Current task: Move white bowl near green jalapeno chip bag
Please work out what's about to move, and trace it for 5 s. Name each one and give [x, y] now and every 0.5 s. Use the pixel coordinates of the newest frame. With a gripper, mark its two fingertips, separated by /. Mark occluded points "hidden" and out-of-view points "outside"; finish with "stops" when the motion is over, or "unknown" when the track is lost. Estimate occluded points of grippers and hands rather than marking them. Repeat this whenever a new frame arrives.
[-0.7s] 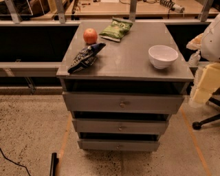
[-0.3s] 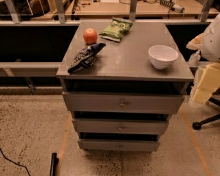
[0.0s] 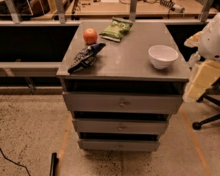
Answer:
white bowl: [163, 56] [163, 56] [163, 56] [163, 56] [163, 56] [163, 56] [163, 56] [153, 50] [143, 44] [134, 39] [131, 37]
robot gripper with yellow fingers: [188, 99]/[186, 44] [169, 79]/[176, 35] [158, 72]/[170, 35] [151, 70]/[165, 41] [149, 70]/[163, 43] [148, 68]/[157, 50] [149, 63]/[153, 56] [144, 56]/[147, 50] [137, 52]/[140, 45] [130, 49]/[132, 42] [126, 46]/[128, 40]

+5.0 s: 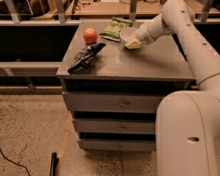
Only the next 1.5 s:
robot gripper with yellow fingers: [126, 46]/[128, 40] [124, 43]/[127, 37] [122, 44]/[125, 32] [126, 43]/[138, 12]

